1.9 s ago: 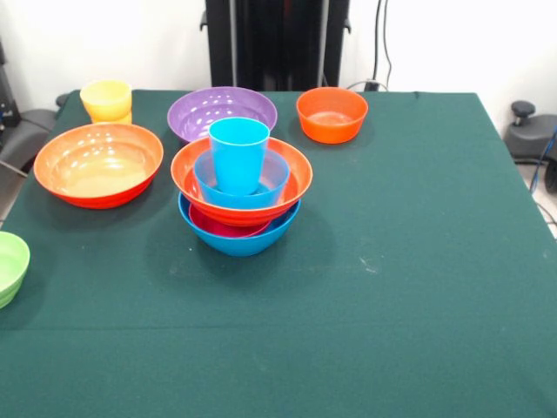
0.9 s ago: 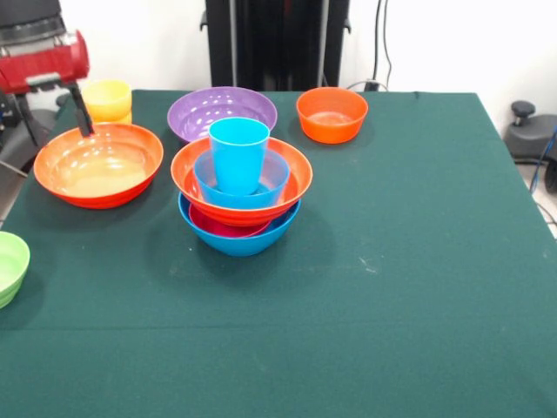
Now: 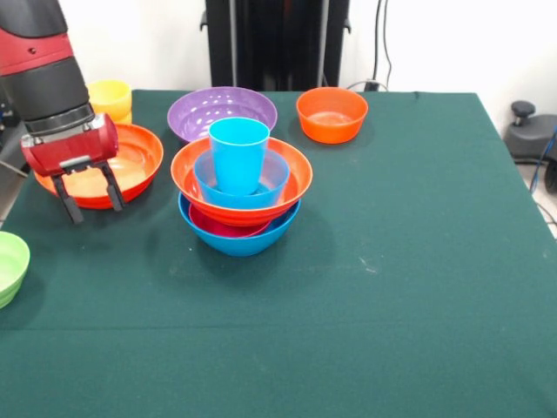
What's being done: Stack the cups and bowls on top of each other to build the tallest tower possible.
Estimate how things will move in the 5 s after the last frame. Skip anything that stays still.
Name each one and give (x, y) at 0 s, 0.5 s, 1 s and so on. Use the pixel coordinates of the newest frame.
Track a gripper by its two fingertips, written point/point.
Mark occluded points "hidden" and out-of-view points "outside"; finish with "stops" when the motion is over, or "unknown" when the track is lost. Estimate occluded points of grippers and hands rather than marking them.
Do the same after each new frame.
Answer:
green bowl: (0, 271) (0, 271) (0, 271) (0, 271) (0, 271) (0, 271) (0, 271) (0, 271) (0, 271) (0, 271) (20, 257)
gripper: (121, 210)/(90, 219) (122, 210)/(91, 220) (86, 188)/(53, 197) (25, 191)/outside (1, 218)/outside (26, 250)/outside (29, 268)/outside (52, 261)/(14, 268) (59, 259)/(22, 265) (67, 254)/(32, 260) (93, 263)/(61, 270)

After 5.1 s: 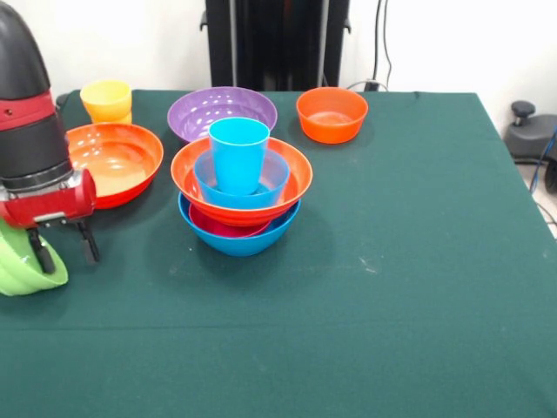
gripper: (97, 264)/(65, 271) (72, 270)/(72, 270) (68, 269)/(68, 269) (62, 253)/(28, 260) (64, 246)/(27, 254) (82, 259)/(44, 267) (61, 241)/(22, 249) (40, 213)/outside (42, 222)/outside (22, 233)/outside outside

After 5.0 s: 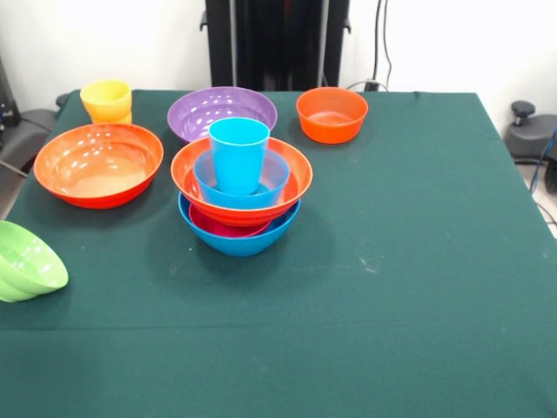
green bowl: (19, 260) (19, 260) (29, 261) (73, 266) (83, 265) (78, 248) (50, 169) (15, 83) (39, 84) (84, 67) (110, 45)
gripper: outside outside (19, 263)/outside (38, 292)/(38, 292) (49, 296)/(49, 296) (45, 289)/(45, 289) (5, 192)/(5, 192) outside outside (31, 90)/(31, 90) (56, 57)/(56, 57)

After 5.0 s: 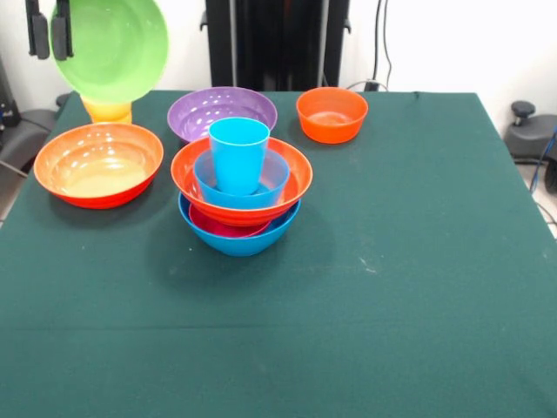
green bowl: (110, 45) (107, 43) (131, 31) (205, 29) (245, 43) (198, 53) (178, 62) (175, 77) (175, 78) (188, 75) (223, 73)
gripper: (56, 57)/(56, 57) (46, 52)/(46, 52) (81, 41)/(81, 41) (154, 35)/(154, 35) (194, 52)/(194, 52) (146, 64)/(146, 64) (118, 69)/(118, 69) (120, 90)/(120, 90) (120, 87)/(120, 87) (137, 83)/(137, 83) (173, 81)/(173, 81)

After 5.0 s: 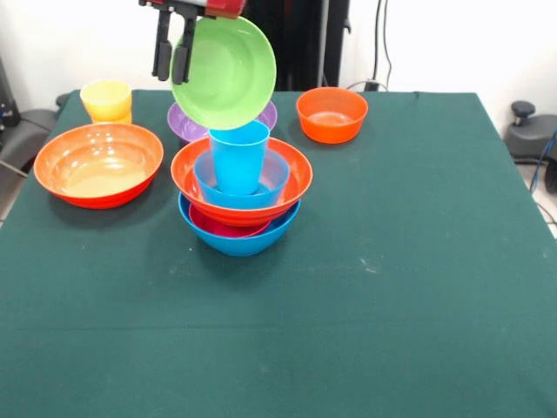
green bowl: (223, 73) (211, 72) (203, 71) (196, 66) (199, 63) (196, 59) (194, 54) (190, 50) (184, 45) (199, 44) (261, 57)
gripper: (173, 81)/(173, 81) (164, 81)/(164, 81) (153, 79)/(153, 79) (145, 73)/(145, 73) (150, 68)/(150, 68) (148, 64)/(148, 64) (142, 55)/(142, 55) (140, 48)/(140, 48) (131, 40)/(131, 40) (145, 36)/(145, 36) (209, 59)/(209, 59)

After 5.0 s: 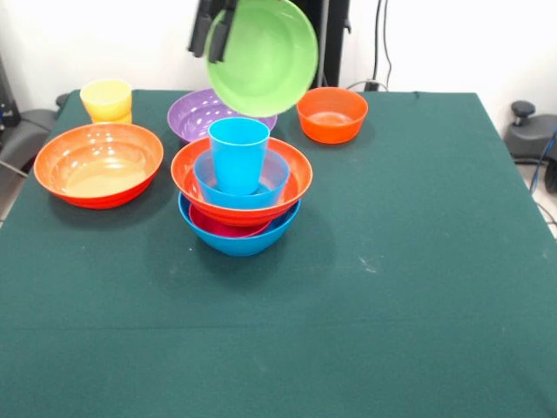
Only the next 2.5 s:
green bowl: (261, 57) (266, 64) (226, 60) (214, 59) (216, 57) (213, 135)
gripper: (209, 59)/(209, 59) (216, 68)/(216, 68) (164, 63)/(164, 63) (157, 62)/(157, 62) (159, 60)/(159, 60) (171, 59)/(155, 53)

